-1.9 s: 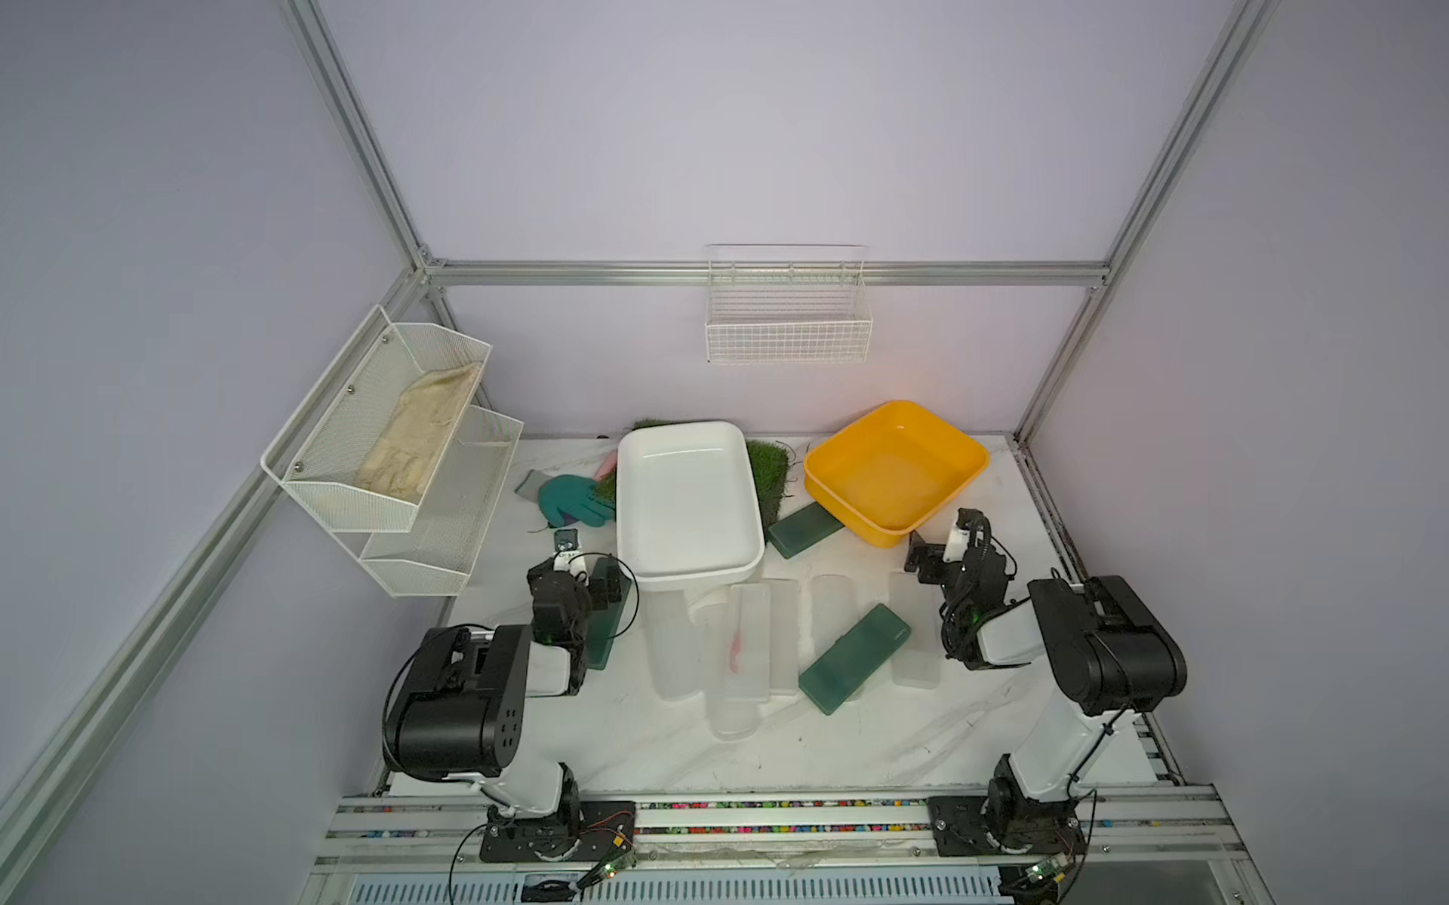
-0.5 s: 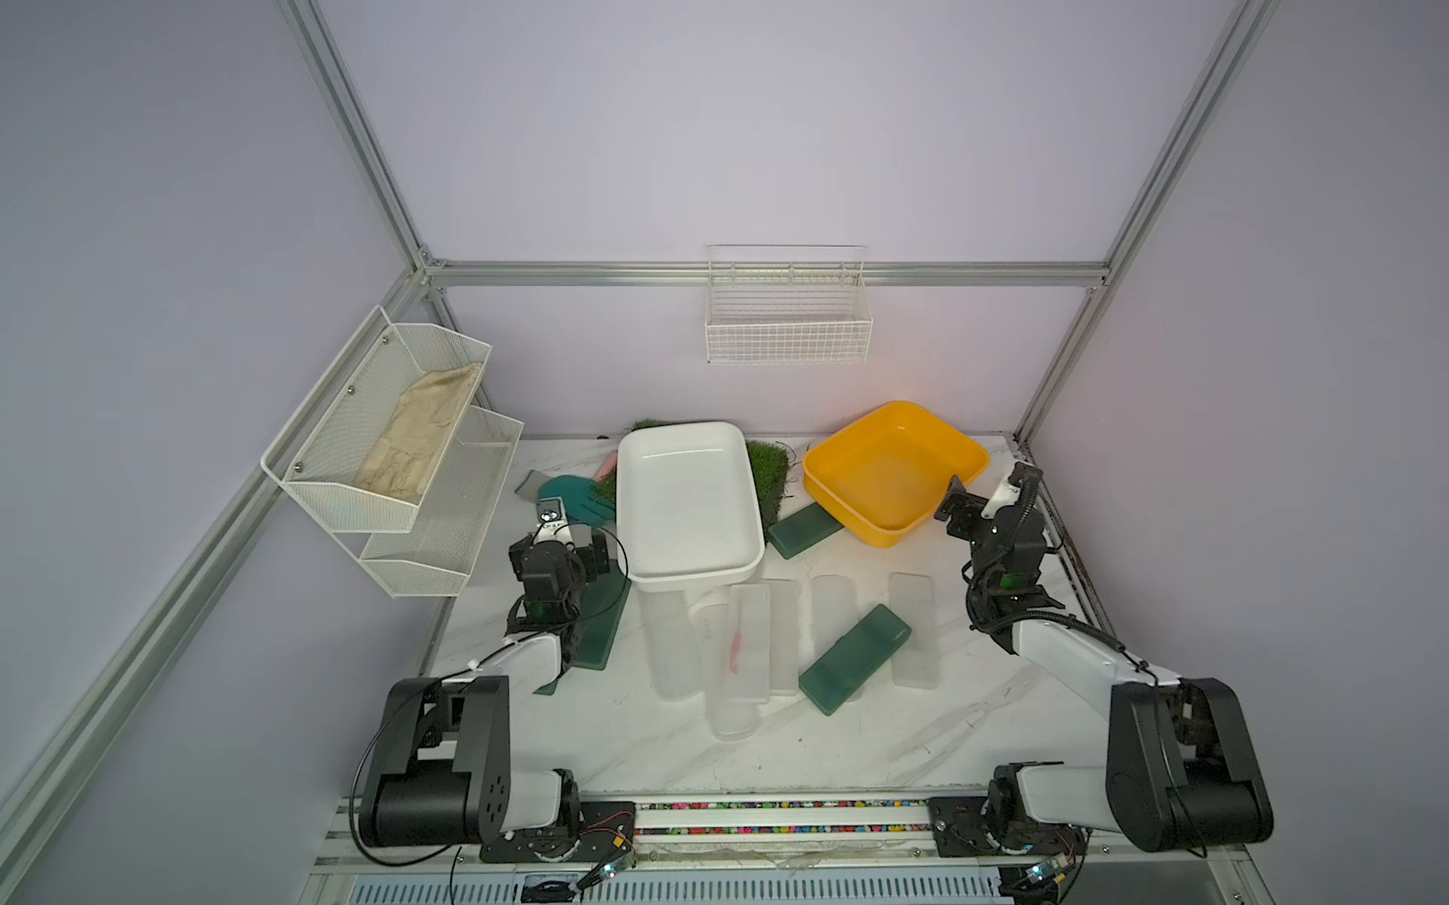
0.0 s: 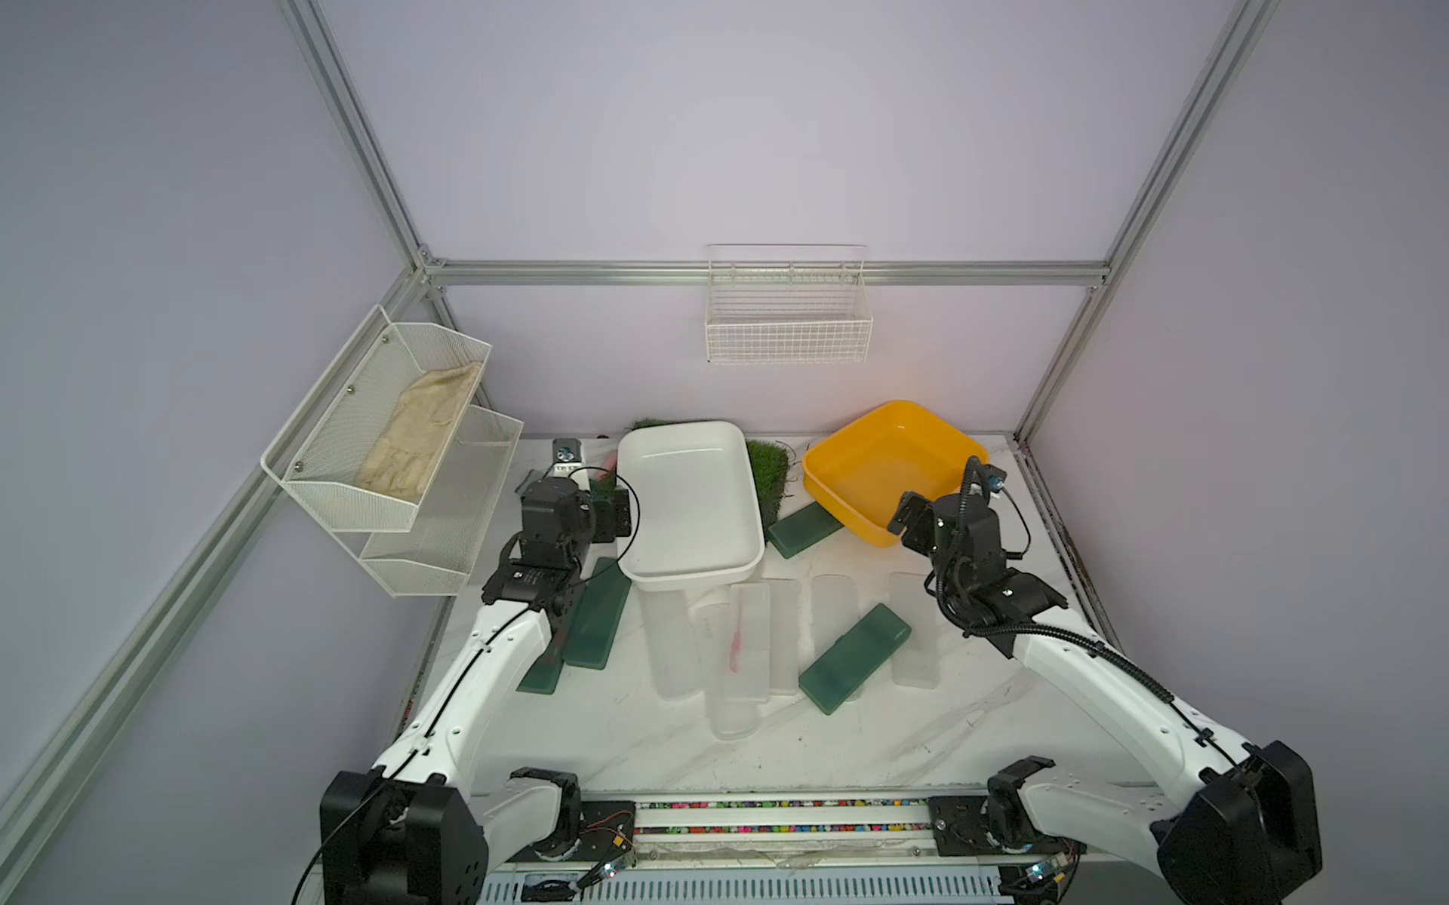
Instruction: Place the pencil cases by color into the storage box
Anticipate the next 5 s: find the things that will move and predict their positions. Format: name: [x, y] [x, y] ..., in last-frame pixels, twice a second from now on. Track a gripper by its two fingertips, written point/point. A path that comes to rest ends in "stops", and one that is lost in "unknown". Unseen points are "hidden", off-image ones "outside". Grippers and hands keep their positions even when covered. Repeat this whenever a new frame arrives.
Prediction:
dark green pencil case: [854, 658] [854, 658] [854, 658] [854, 658] [856, 660] [859, 648] [860, 600] [870, 539] [881, 478] [875, 478] [864, 493]
robot's left gripper: [559, 491]/[622, 491] [641, 536]/[698, 545] [677, 550]/[733, 565] [693, 558]/[748, 574] [692, 554]/[748, 570] [691, 556]/[747, 573] [697, 553]/[752, 569] [699, 544]/[754, 559] [715, 539]/[768, 556] stops
robot's right gripper: [905, 496]/[959, 523] [874, 561]/[927, 591] [850, 604]/[903, 636] [849, 633]/[899, 668] [838, 640]/[886, 675] [842, 631]/[880, 658] [836, 575]/[876, 600] [893, 454]/[932, 474] [868, 458]/[903, 460] [831, 480]/[862, 470] [827, 501]/[857, 487]

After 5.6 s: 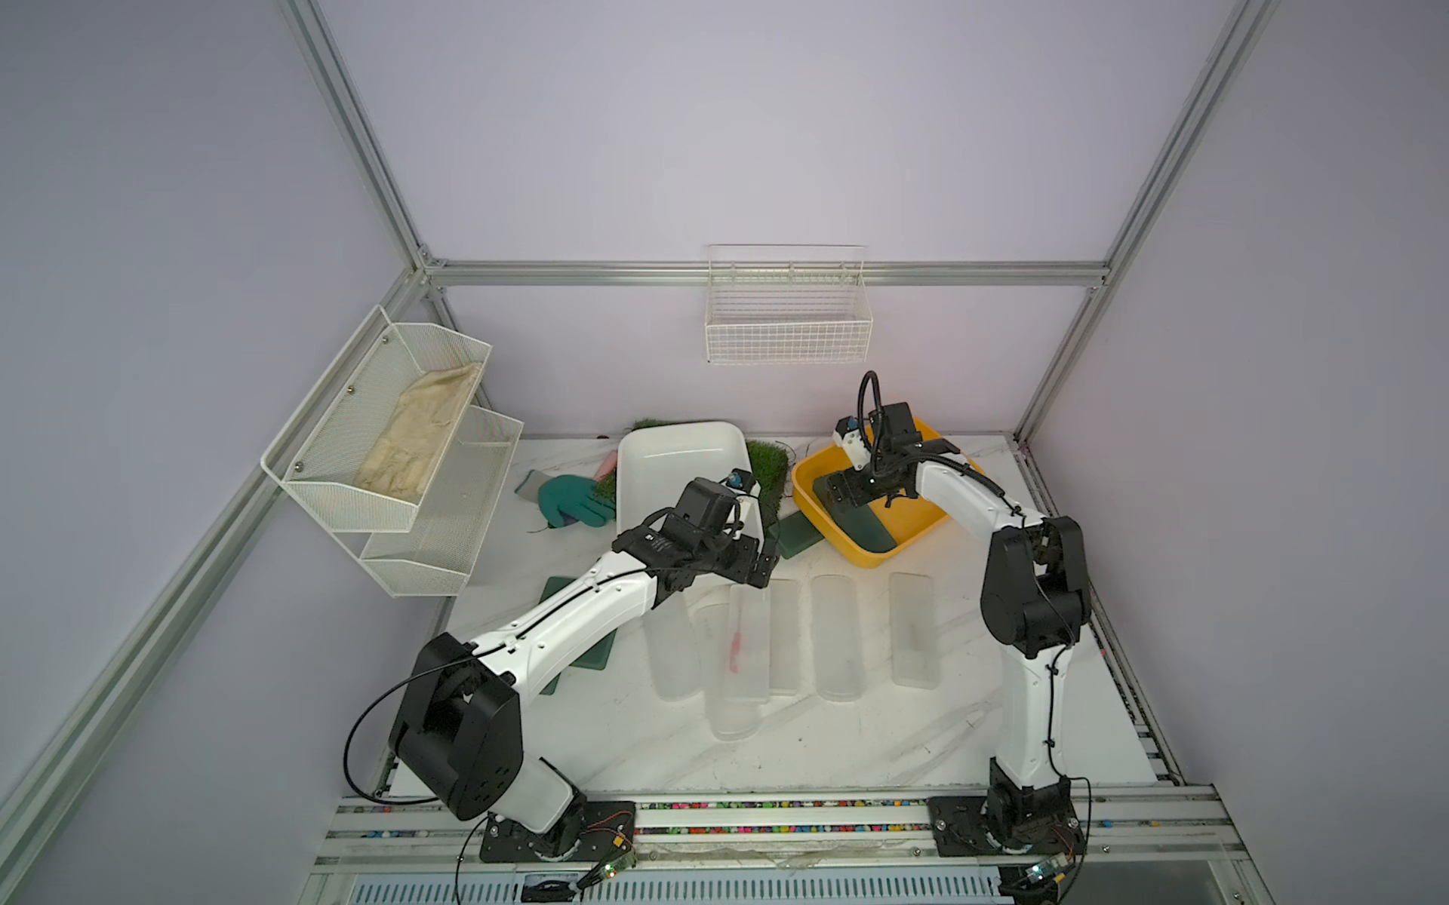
dark green pencil case: [851, 511] [851, 511] [851, 511] [854, 514] [856, 516] [880, 523] [901, 526] [915, 525] [916, 526] [911, 517] [898, 489]
yellow storage box: [885, 486] [888, 486] [888, 486] [888, 486] [888, 489] [914, 497] [939, 504] [958, 508] [966, 511] [962, 507] [957, 487]
robot's left gripper: [727, 538]/[778, 556] [731, 531]/[782, 550] [735, 532]/[786, 551] [738, 530]/[788, 548] [738, 529]/[789, 547] [738, 533]/[788, 551] [738, 533]/[788, 552] [739, 532]/[789, 551] [748, 524]/[797, 544] [749, 510]/[797, 534] [712, 490]/[762, 512]
robot's right gripper: [826, 495]/[866, 478] [933, 448]/[978, 471] [937, 497]/[968, 524] [931, 521]/[949, 539] [936, 522]/[942, 529] [971, 529]/[974, 534] [995, 543]/[997, 548] [1008, 557]/[1010, 562] [1007, 560]/[1009, 567] [989, 502]/[1005, 545] [872, 463]/[906, 502]

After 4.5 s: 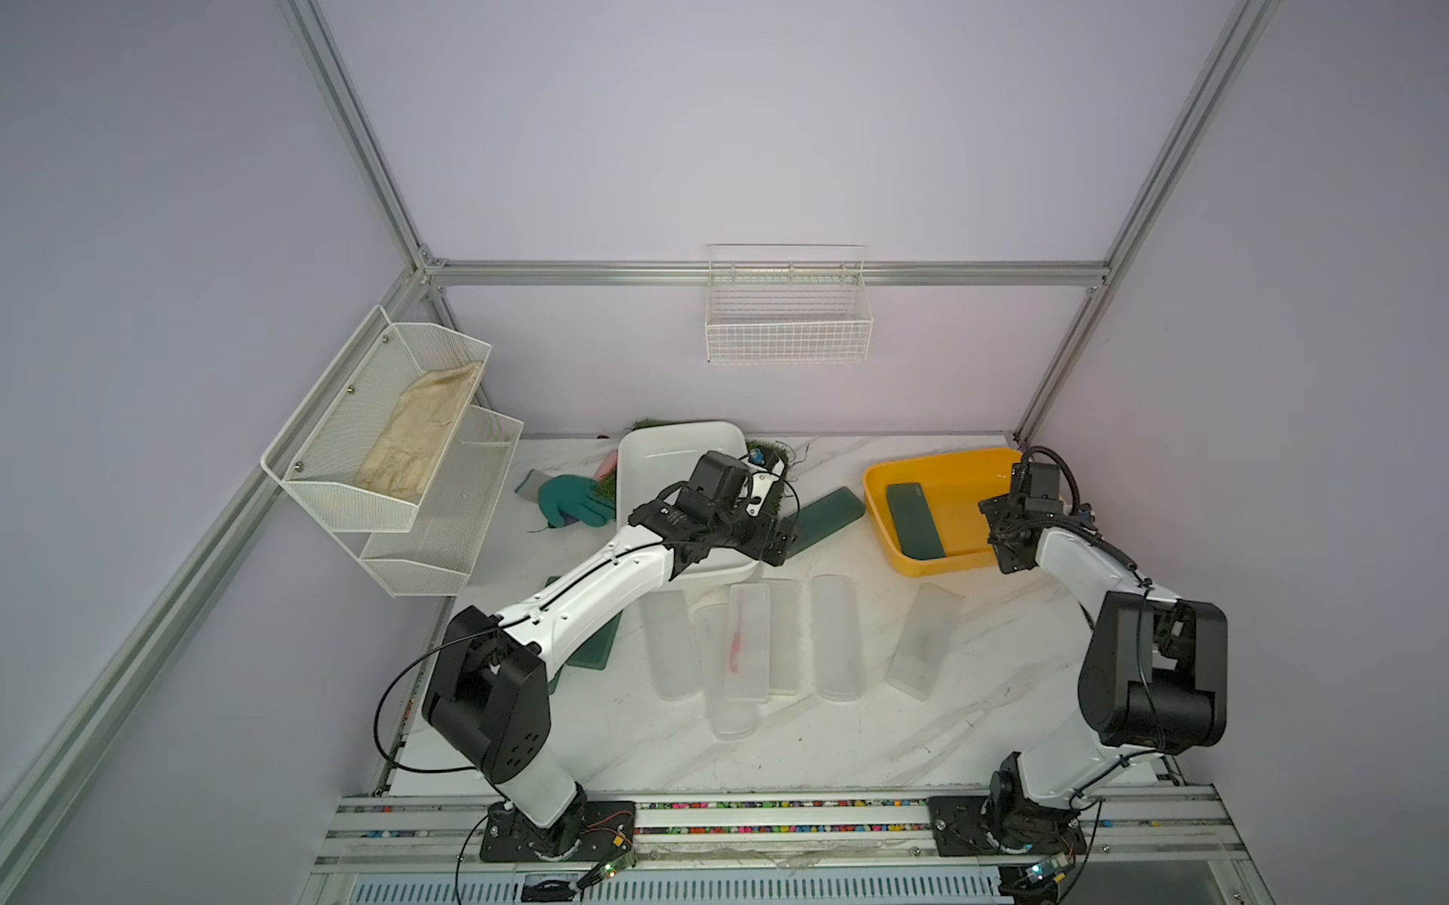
dark green pencil case: [912, 520] [897, 489] stops
dark green pencil case: [815, 523] [815, 523] [814, 523] [812, 523] [811, 523] [811, 523] [810, 522] [807, 521] [811, 494] [884, 445] [932, 459]
robot's left gripper: [749, 512]/[798, 535] [712, 491]/[762, 513] [714, 486]/[763, 512] [727, 490]/[770, 524] [732, 493]/[773, 528] [734, 493]/[775, 528] [734, 486]/[775, 522] [731, 491]/[773, 524] [729, 500]/[772, 529] [735, 504]/[777, 530] [770, 509]/[810, 541]
robot's right gripper: [994, 508]/[1008, 551] [871, 460]/[906, 499] [819, 483]/[855, 520] [788, 504]/[822, 540] [785, 503]/[818, 538] [788, 504]/[822, 535] [792, 512]/[825, 534] [790, 519]/[824, 529] [781, 491]/[817, 493] [854, 436]/[890, 444] [928, 458]/[962, 472]

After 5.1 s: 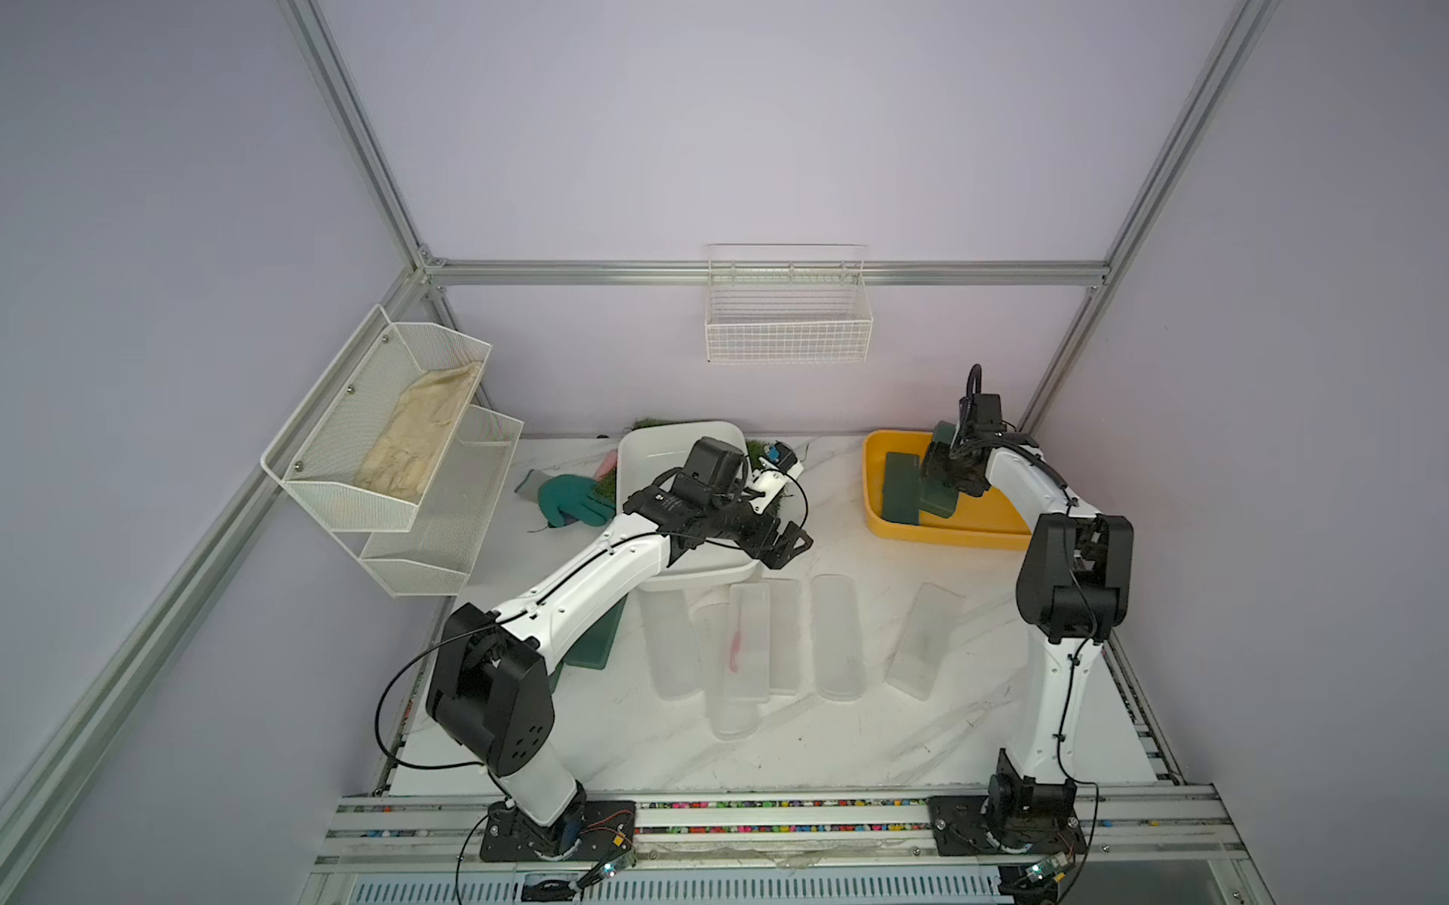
robot's left gripper: [772, 510]/[811, 543] [771, 512]/[809, 546] [735, 502]/[779, 530] [673, 500]/[727, 515] [626, 539]/[685, 551] [612, 553]/[671, 562] [601, 552]/[661, 559] [597, 543]/[652, 562] [586, 567]/[642, 581] [566, 597]/[623, 603] [575, 598]/[629, 605]
robot's right gripper: [924, 468]/[958, 480] [929, 472]/[965, 477] [922, 480]/[957, 483] [898, 481]/[945, 486] [912, 451]/[961, 463] [890, 489]/[921, 502] [891, 475]/[923, 489] [856, 454]/[893, 463] [817, 500]/[857, 502] [787, 521]/[827, 517] [781, 531]/[821, 526]

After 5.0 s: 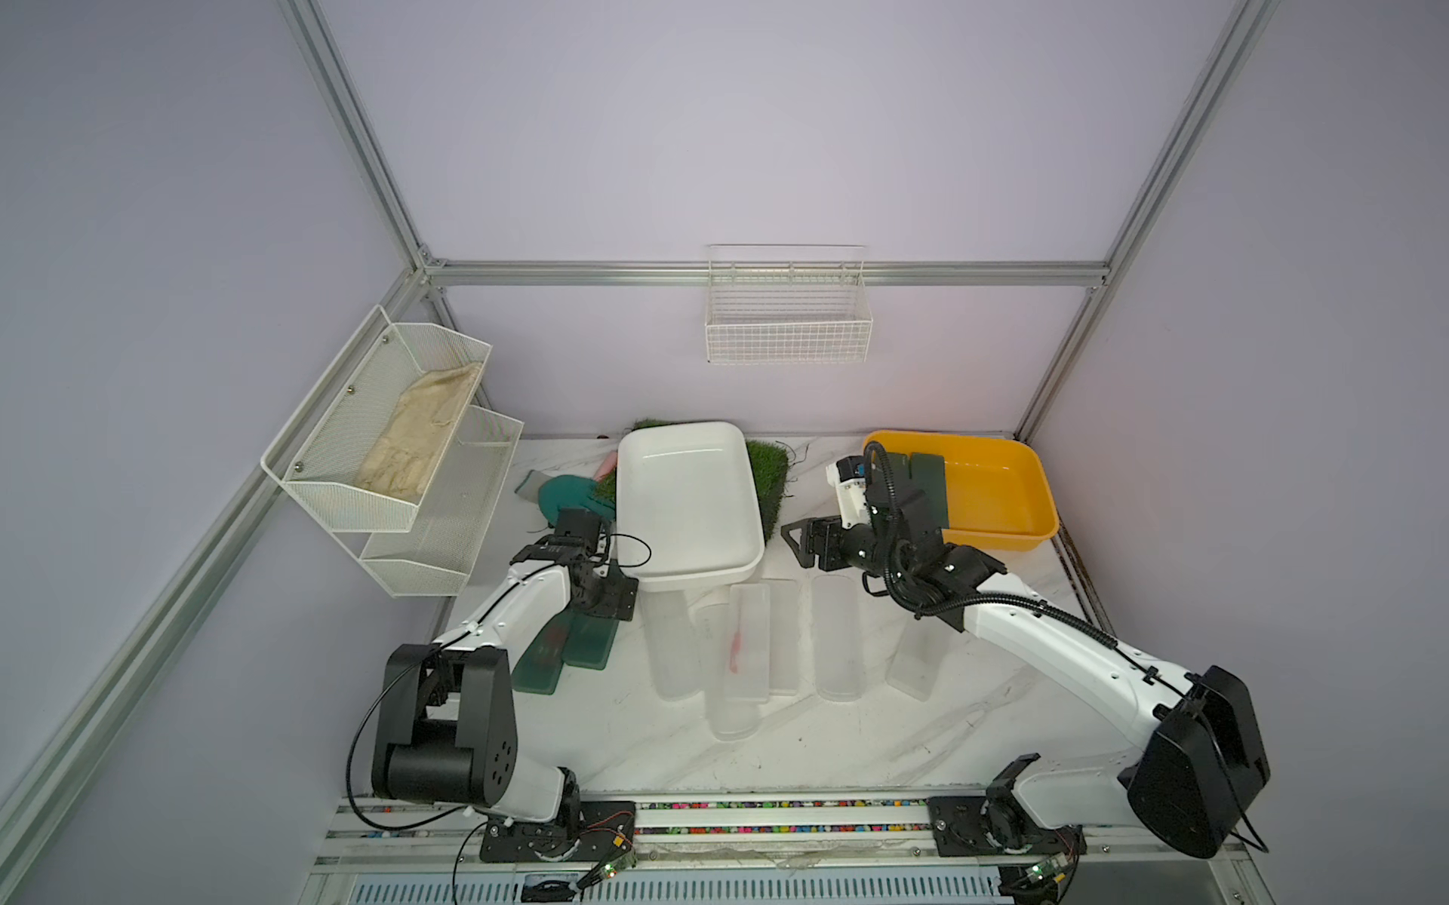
robot's left gripper: [575, 598]/[629, 605] [579, 600]/[632, 607] [575, 596]/[628, 603] [573, 595]/[626, 601] [579, 593]/[630, 598] [597, 600]/[646, 605] [602, 606]/[650, 607] [593, 603]/[642, 597] [590, 616]/[639, 607] stops

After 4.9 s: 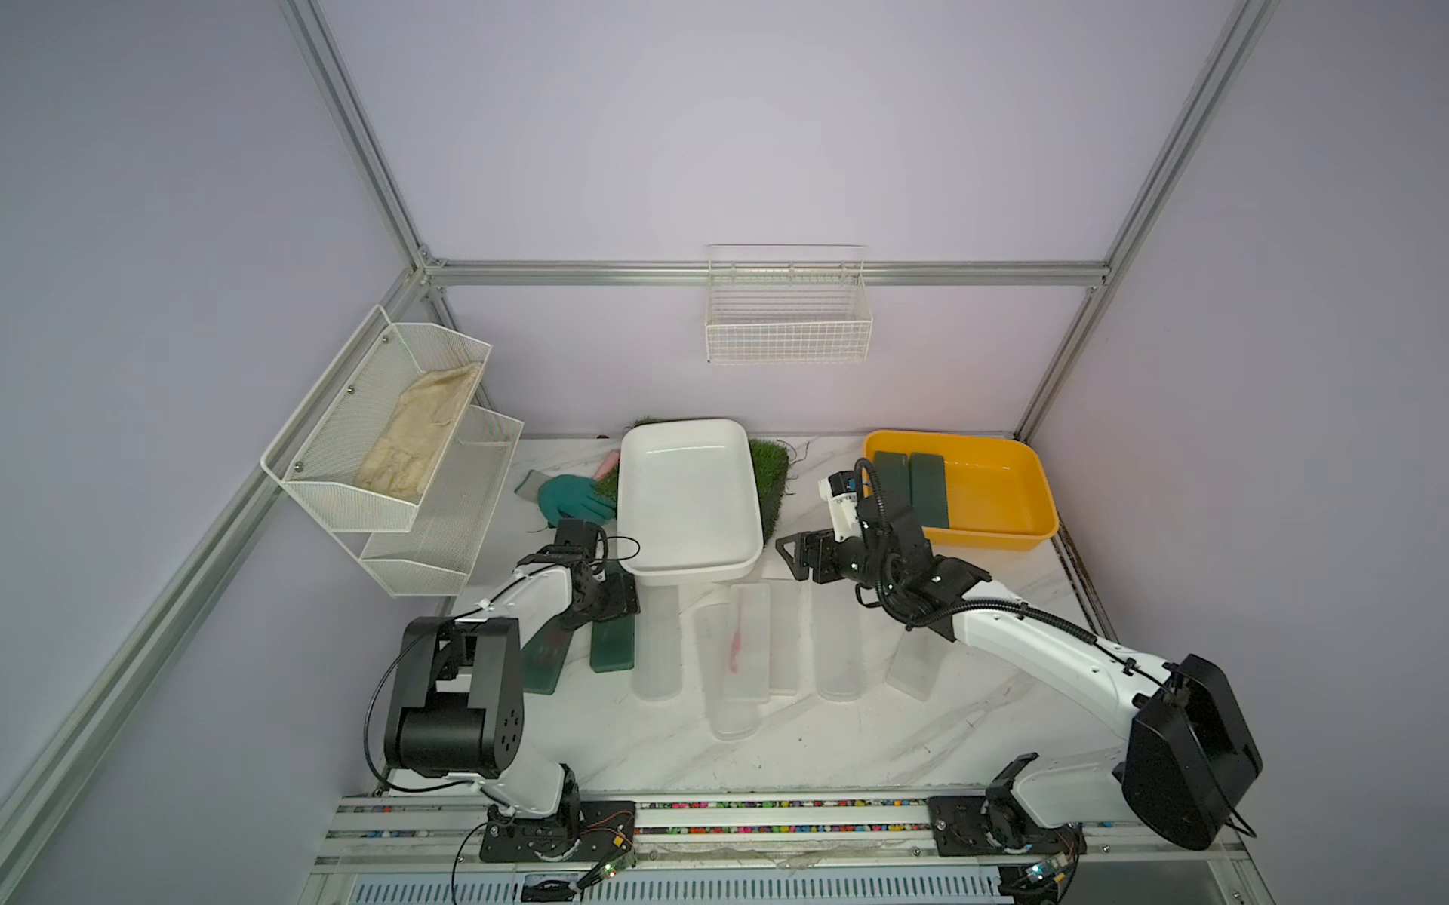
dark green pencil case: [614, 615] [607, 615] [605, 615] [604, 613] [602, 609] [592, 598] [579, 583] [581, 558] [608, 523] [655, 494] [668, 484]
robot's left gripper: [590, 618]/[635, 605] [580, 616]/[624, 602] [578, 618]/[622, 603] [588, 613]/[628, 601] [588, 608]/[623, 597] [574, 598]/[609, 585] [560, 589]/[597, 575] [552, 559]/[589, 543] [589, 515]/[626, 504] [642, 494]/[677, 481] [655, 482]/[688, 466]
robot's right gripper: [776, 544]/[815, 538] [777, 544]/[815, 537] [776, 541]/[814, 535] [776, 541]/[815, 534] [777, 541]/[815, 534] [776, 541]/[815, 535] [770, 546]/[808, 539] [728, 564]/[765, 550] [714, 570]/[749, 557] [709, 568]/[736, 563] [692, 577]/[715, 573]

